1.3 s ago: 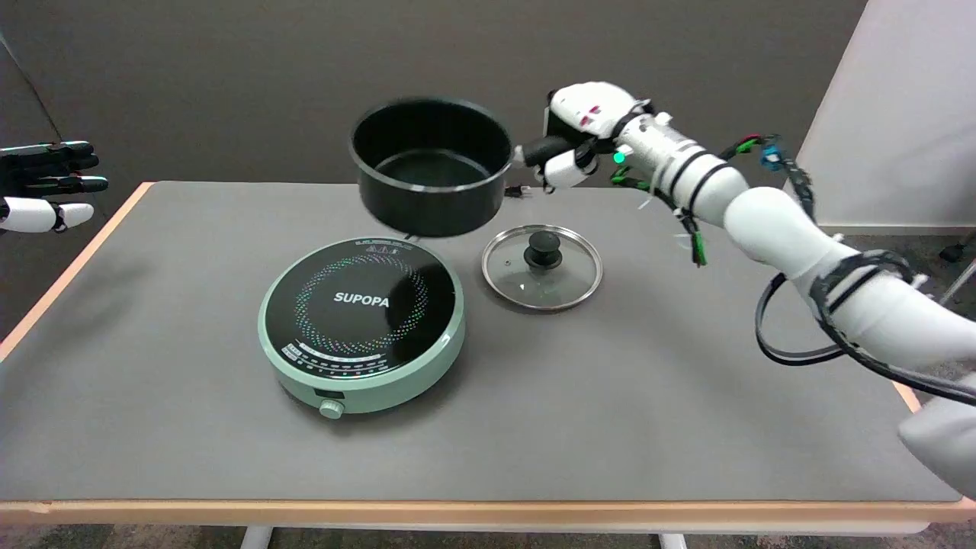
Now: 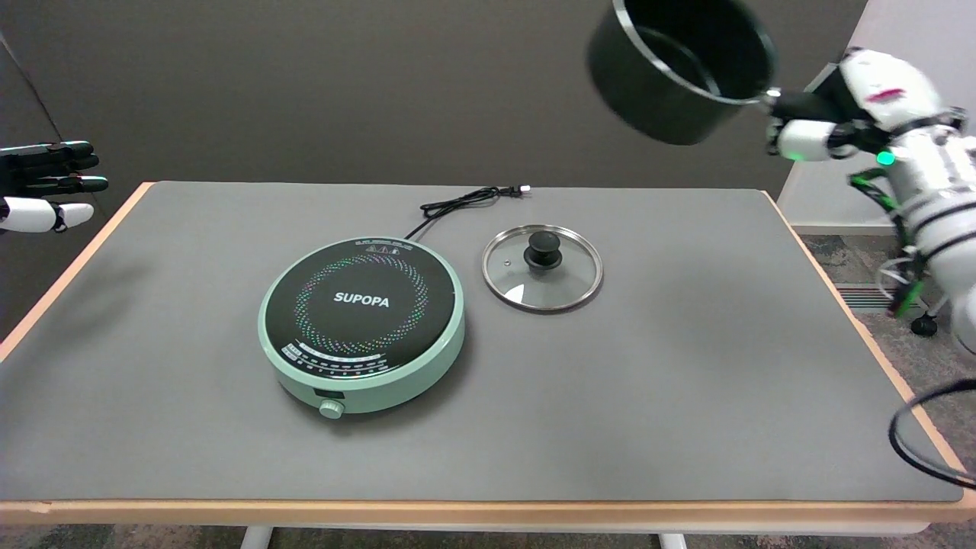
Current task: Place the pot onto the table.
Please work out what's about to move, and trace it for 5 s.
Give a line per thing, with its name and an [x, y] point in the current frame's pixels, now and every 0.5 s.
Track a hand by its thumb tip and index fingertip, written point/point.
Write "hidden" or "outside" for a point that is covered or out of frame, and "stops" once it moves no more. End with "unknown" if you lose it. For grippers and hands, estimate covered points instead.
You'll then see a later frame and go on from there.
black pot with handle: [689, 67] [786, 91] [766, 142] [694, 203] [653, 257] [632, 283] [611, 309] [592, 339] [574, 358] [552, 360] [537, 360]
right robot hand: [778, 142]/[793, 114] [866, 182]/[891, 154] [853, 222]/[876, 196] [790, 264]/[805, 240] [754, 306]/[763, 283] [739, 317]/[745, 294] [725, 329]/[728, 306] [713, 343]/[711, 319] [696, 353]/[693, 328] [673, 353]/[669, 328] [656, 352]/[652, 328]

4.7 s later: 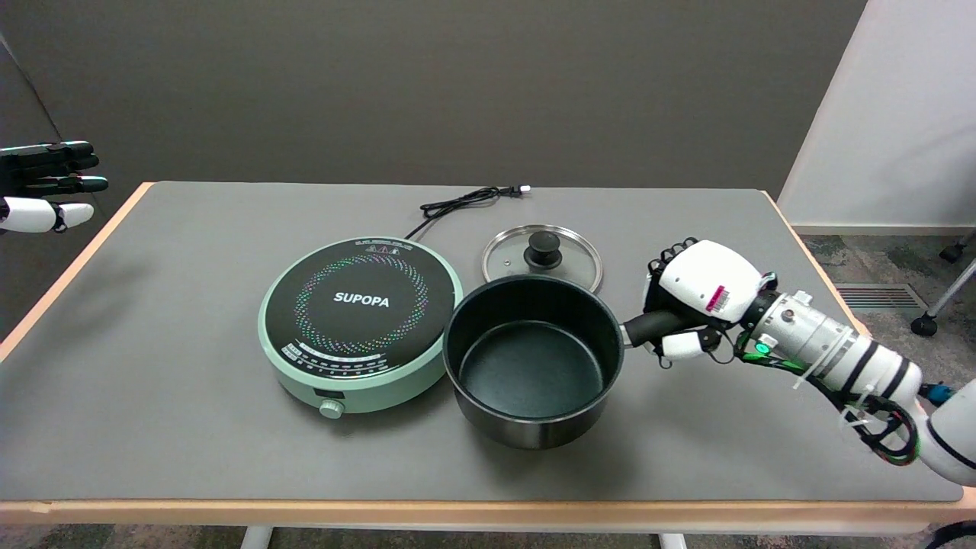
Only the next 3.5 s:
right robot hand: [663, 352]/[659, 328] [651, 352]/[647, 328] [651, 358]/[633, 322] [657, 369]/[618, 311] [664, 379]/[602, 301] [698, 416]/[590, 274] [701, 396]/[598, 224] [653, 317]/[608, 143]

